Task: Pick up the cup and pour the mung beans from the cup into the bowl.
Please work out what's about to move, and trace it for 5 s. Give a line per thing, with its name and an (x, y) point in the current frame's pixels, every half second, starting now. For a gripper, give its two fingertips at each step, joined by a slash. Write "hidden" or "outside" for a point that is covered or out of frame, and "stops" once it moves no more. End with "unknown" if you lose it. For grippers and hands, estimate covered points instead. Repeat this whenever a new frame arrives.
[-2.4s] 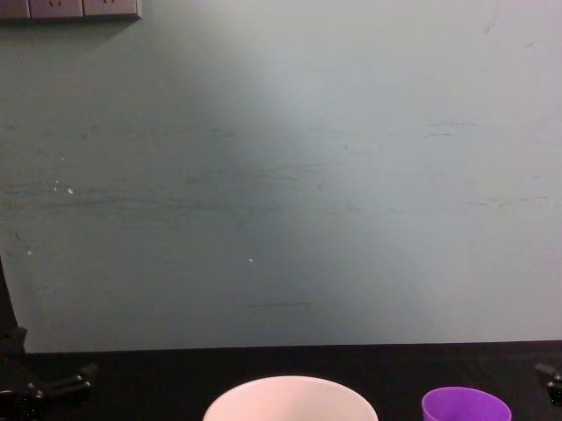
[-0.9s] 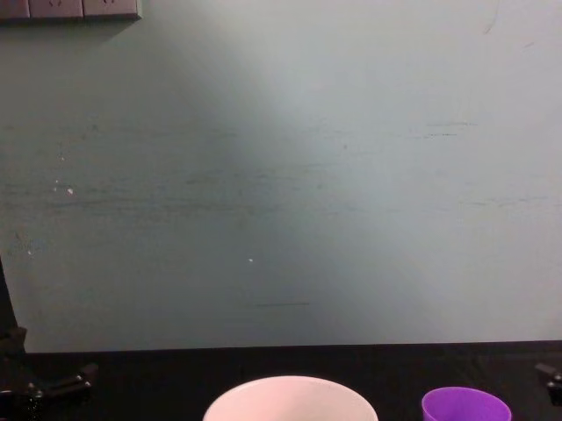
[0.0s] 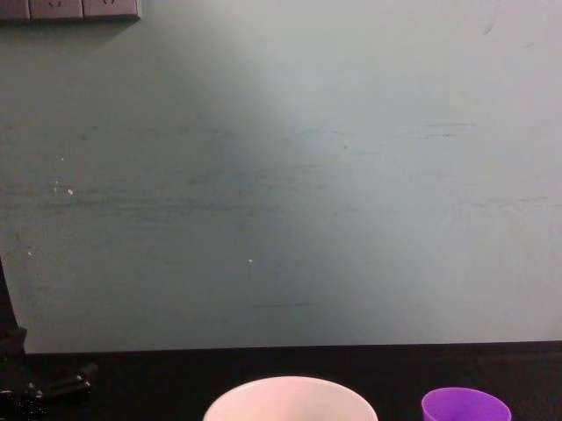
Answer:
purple plastic cup: (466, 414) (466, 414) (466, 414) (465, 414) (462, 410) (467, 395) (472, 369) (476, 353) stops
robot's right gripper: outside outside outside outside/(475, 415) outside/(470, 416) (418, 396)/(468, 373) (426, 348)/(477, 323) stops

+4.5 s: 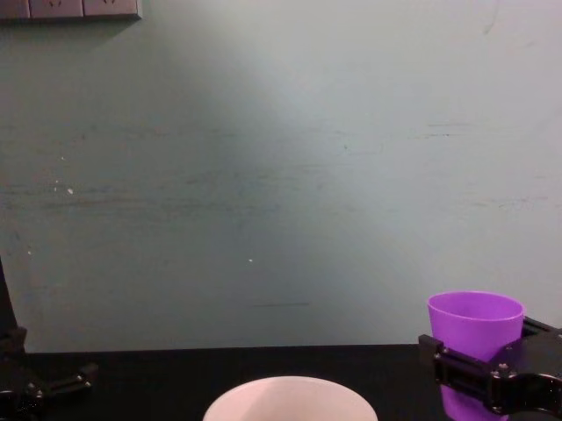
purple plastic cup: (475, 353) (475, 353) (475, 353) (475, 353) (475, 353) (475, 353) (474, 351) (472, 348) (464, 340) (435, 323) (402, 324)
robot's right gripper: (425, 348)/(475, 324) (424, 348)/(475, 324) (424, 348)/(475, 324) (424, 348)/(475, 324) (425, 348)/(475, 324) (425, 348)/(475, 324) (424, 348)/(475, 324) (424, 348)/(475, 324) (414, 336)/(465, 304) (392, 332)/(437, 288) (366, 350)/(399, 291)

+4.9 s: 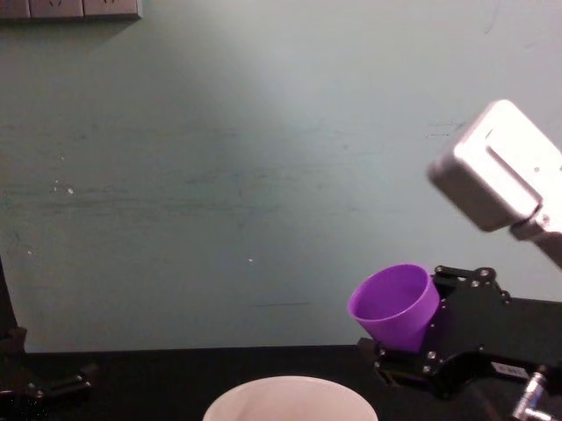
purple plastic cup: (407, 322) (382, 332) (359, 342) (347, 343) (338, 346) (333, 347) (330, 348) (328, 348) stops
robot's right gripper: (370, 347)/(406, 290) (354, 363)/(378, 297) (340, 375)/(350, 304) (336, 380)/(336, 309) (329, 377)/(322, 306) (331, 382)/(316, 313) (328, 379)/(309, 312) (327, 379)/(307, 312) (327, 379)/(307, 312) (326, 378)/(305, 311) (325, 378)/(302, 312)

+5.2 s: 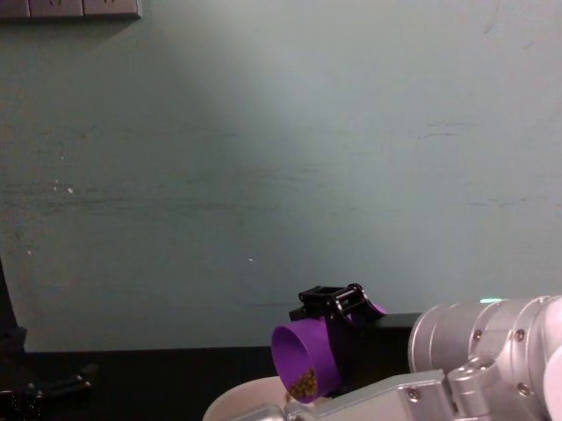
purple plastic cup: (324, 350) (323, 349) (322, 350) (323, 352) (324, 350) (325, 347) (326, 335) (329, 318) (332, 301) (359, 289) (402, 280)
robot's right gripper: (325, 379)/(302, 314) (325, 379)/(300, 314) (323, 379)/(298, 314) (324, 380)/(296, 317) (328, 378)/(296, 318) (331, 371)/(294, 316) (331, 364)/(290, 313) (330, 358)/(282, 314) (326, 328)/(296, 269) (336, 301)/(347, 232) (364, 299)/(403, 245)

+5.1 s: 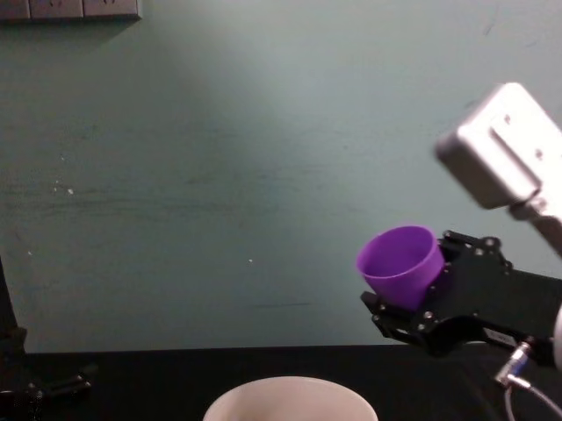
purple plastic cup: (410, 278) (442, 310) (452, 368) (454, 389) (456, 399) (454, 401) (450, 407) stops
robot's right gripper: (371, 300)/(412, 250) (397, 310)/(445, 280) (406, 362)/(454, 339) (406, 390)/(452, 370) (410, 406)/(455, 386) (408, 410)/(453, 389) (402, 416)/(456, 390) (400, 405)/(462, 377) (421, 329)/(484, 306) (511, 356)/outside (521, 395)/outside

